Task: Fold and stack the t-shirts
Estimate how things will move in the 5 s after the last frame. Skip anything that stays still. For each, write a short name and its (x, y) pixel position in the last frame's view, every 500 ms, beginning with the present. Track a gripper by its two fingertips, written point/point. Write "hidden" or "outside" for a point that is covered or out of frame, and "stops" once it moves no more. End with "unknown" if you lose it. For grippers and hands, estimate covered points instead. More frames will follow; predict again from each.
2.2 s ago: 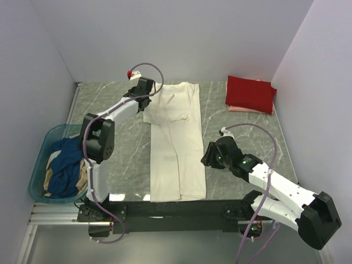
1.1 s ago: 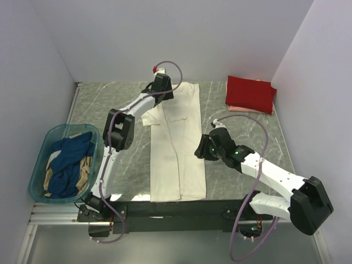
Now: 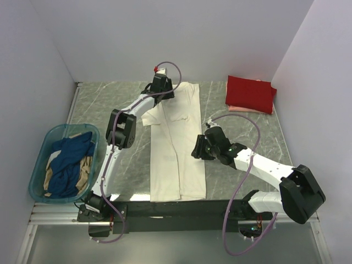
robot's left gripper: (167, 95)/(174, 94) (172, 95)/(172, 95) (171, 96)/(171, 96) (169, 85)/(169, 85) (166, 88)/(166, 88) stops
robot's right gripper: (192, 154)/(199, 154) (192, 154)/(199, 155) (192, 154)/(199, 155) (192, 154)/(199, 155) (190, 158)/(197, 159) (181, 176)/(188, 175) (179, 177)/(185, 177) (183, 180)/(185, 180) (180, 181)/(184, 180) (183, 181)/(183, 181) (186, 179)/(186, 179)

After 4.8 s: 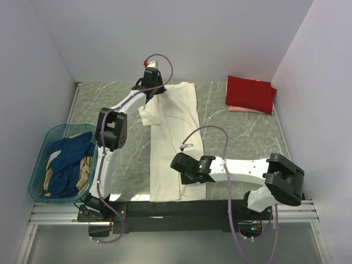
robot's left gripper: (164, 88)/(164, 88) (163, 88)/(163, 88) (162, 83)/(162, 83) (161, 84)/(161, 84) (159, 84)/(163, 83) (147, 96)/(150, 95) (132, 105)/(138, 101) (136, 105)/(140, 102) (138, 104)/(139, 103) (135, 108)/(139, 105) (137, 108)/(139, 107)
robot's right gripper: (185, 179)/(185, 179) (187, 180)/(187, 180) (188, 181)/(188, 181) (181, 183)/(187, 182) (185, 171)/(194, 171) (185, 140)/(192, 141) (165, 108)/(170, 108) (162, 106)/(166, 106) (165, 113)/(169, 113) (165, 110)/(169, 111) (166, 113)/(170, 113)

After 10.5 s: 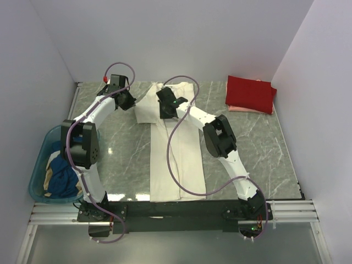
robot's left gripper: (134, 105)/(134, 105) (134, 104)/(134, 104) (136, 102)/(136, 102) (136, 101)/(136, 101) (136, 101)/(136, 101) (136, 101)/(136, 101) (136, 98)/(136, 98) (150, 90)/(150, 90) (185, 104)/(191, 101) (167, 92)/(174, 88) (152, 95)/(156, 93)
robot's right gripper: (164, 117)/(164, 117) (162, 113)/(168, 112) (163, 115)/(168, 114) (165, 115)/(166, 115) (166, 115)/(166, 115) (165, 113)/(165, 113) (163, 114)/(166, 113) (174, 112)/(181, 112) (196, 108)/(203, 110) (187, 104)/(194, 106) (186, 93)/(191, 95)

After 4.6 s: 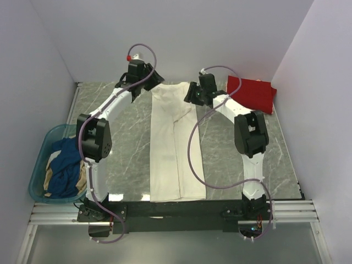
robot's left gripper: (158, 84)/(164, 80) (151, 100)/(155, 97) (164, 125)/(169, 123) (167, 158)/(172, 157) (175, 171)/(180, 171) (179, 187)/(183, 188) (177, 196)/(181, 197) (176, 197)/(176, 197) stops
robot's right gripper: (185, 100)/(192, 101) (188, 100)/(193, 102) (181, 105)/(189, 106) (177, 109)/(185, 112) (182, 115)/(182, 115) (182, 114)/(182, 114) (182, 114)/(182, 114) (181, 113)/(181, 113) (181, 112)/(181, 112) (184, 108)/(184, 108) (180, 105)/(185, 108)

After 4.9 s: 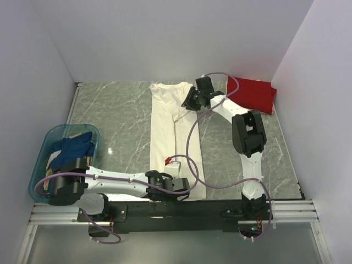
robot's left gripper: (173, 198)/(173, 198) (173, 198)/(173, 198) (173, 198)/(173, 198) (172, 198)/(172, 198) (172, 198)/(172, 198) (173, 198)/(173, 198) (173, 198)/(173, 198) (173, 198)/(173, 198) (173, 198)/(173, 198) (174, 199)/(174, 199) (172, 197)/(182, 197)
robot's right gripper: (182, 106)/(185, 108) (173, 111)/(180, 114) (178, 115)/(178, 115) (180, 112)/(180, 112) (179, 109)/(185, 111) (172, 113)/(179, 114) (177, 116)/(179, 117) (179, 117)/(179, 117) (181, 113)/(181, 113) (184, 114)/(184, 114) (182, 114)/(189, 116)

